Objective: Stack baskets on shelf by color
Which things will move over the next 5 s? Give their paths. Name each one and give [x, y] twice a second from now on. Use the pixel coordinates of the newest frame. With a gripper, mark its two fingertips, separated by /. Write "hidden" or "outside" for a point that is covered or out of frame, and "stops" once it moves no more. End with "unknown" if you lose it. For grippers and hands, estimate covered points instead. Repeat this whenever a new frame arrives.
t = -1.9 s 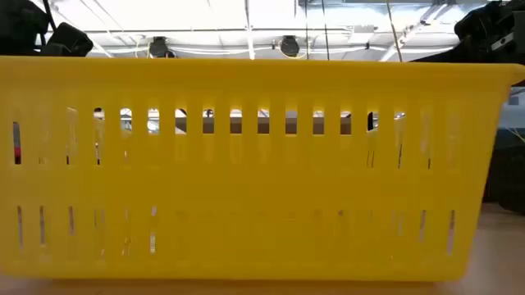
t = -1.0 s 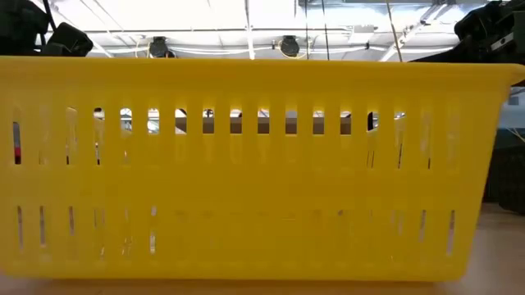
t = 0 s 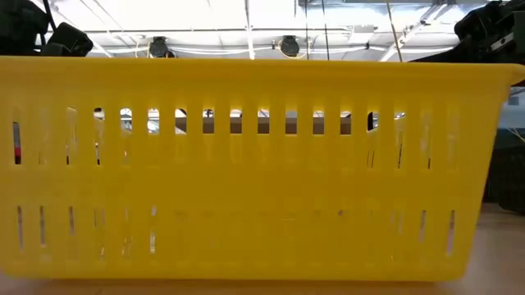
left gripper: [97, 110]/[103, 105] [97, 110]/[103, 105] [104, 100]/[111, 94] [132, 72]/[138, 64] [136, 72]/[143, 65] [149, 81]/[159, 73] [162, 90]/[176, 82] [174, 95]/[190, 87] [174, 91]/[191, 83] [145, 114]/[167, 106] [100, 145]/[129, 139]
right gripper: [399, 66]/[402, 74] [399, 66]/[402, 74] [399, 64]/[402, 72] [405, 60]/[407, 69] [406, 65]/[409, 73] [400, 63]/[403, 71] [394, 61]/[397, 69] [387, 60]/[390, 68] [378, 62]/[381, 69] [374, 55]/[375, 63] [375, 48]/[377, 57]

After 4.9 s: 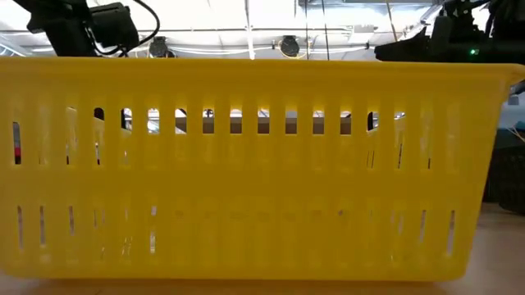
small white basket: hidden hidden hidden hidden hidden hidden hidden [154, 66] [197, 75] [220, 88] [219, 101]
left gripper: [100, 144]/[130, 138] [99, 150]/[127, 145] [97, 156]/[125, 153] [102, 158]/[124, 155] [108, 159]/[123, 157] [114, 160]/[122, 159] [110, 147]/[116, 145] [152, 63]/[156, 61] [202, 51]/[206, 49] [225, 64]/[229, 61] [224, 76]/[230, 74]
right gripper: [375, 48]/[377, 57] [375, 46]/[377, 54] [376, 43]/[378, 51] [376, 42]/[378, 50] [376, 41]/[378, 49] [376, 40]/[378, 49] stops

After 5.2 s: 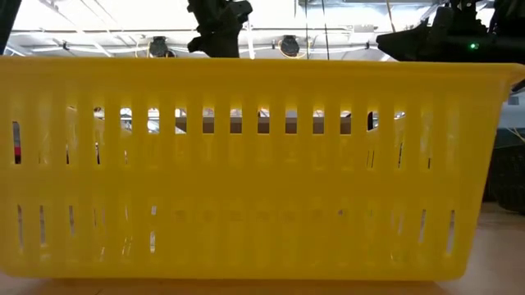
yellow slotted plastic basket: [246, 168] [246, 168] [246, 168] [246, 168] [246, 168] [246, 168] [247, 167] [262, 149] stops
left gripper: [226, 77]/[236, 74] [247, 50]/[256, 43] [267, 45]/[273, 38] [241, 74]/[250, 68] [208, 107]/[221, 102] [175, 140]/[193, 136] [166, 155]/[184, 152] [176, 146]/[192, 143] [168, 120]/[185, 116] [180, 66]/[193, 63] [199, 12]/[205, 10]
right gripper: [377, 37]/[379, 47] [371, 85]/[379, 94] [407, 106]/[421, 110] [395, 105]/[409, 109] [376, 101]/[389, 106] [357, 97]/[369, 104] [378, 105]/[391, 108] [386, 102]/[399, 105] [390, 90]/[403, 93] [391, 86]/[404, 89] [393, 79]/[407, 82]

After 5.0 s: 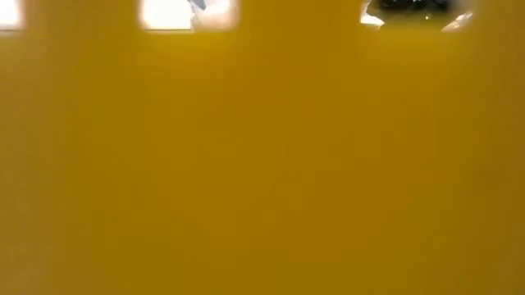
left gripper: [199, 10]/[205, 7] [193, 48]/[203, 44] [190, 54]/[200, 51] [191, 56]/[201, 53] [192, 56]/[202, 53] [192, 57]/[202, 53] [197, 54]/[206, 51] [216, 48]/[226, 44] [220, 64]/[231, 60] stops
right gripper: [394, 78]/[407, 81] [389, 90]/[402, 93] [387, 102]/[400, 106] [386, 101]/[399, 105] [384, 99]/[397, 102] [384, 98]/[397, 102] [384, 98]/[397, 102] [386, 100]/[399, 103] [397, 106]/[410, 109] stops

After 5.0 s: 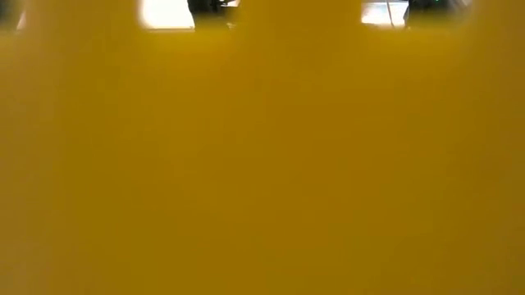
left gripper: [218, 67]/[230, 63] [212, 54]/[223, 51] [195, 54]/[210, 52] [177, 70]/[200, 69] [177, 83]/[200, 81] [181, 82]/[199, 79] [186, 70]/[196, 68] [179, 59]/[185, 57] [174, 60]/[180, 58] [177, 70]/[184, 69] [185, 62]/[192, 61]

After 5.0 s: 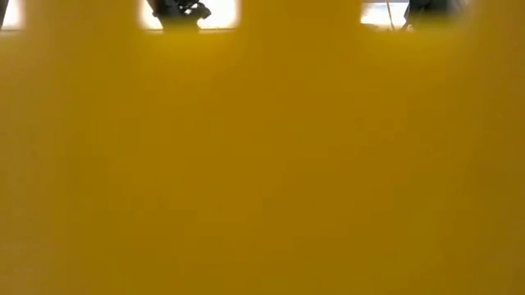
left gripper: [185, 62]/[192, 61] [227, 33]/[232, 30] [225, 48]/[231, 45] [223, 54]/[229, 52] [223, 55]/[229, 53] [222, 57]/[228, 54] [219, 56]/[228, 54] [215, 54]/[226, 52] stops

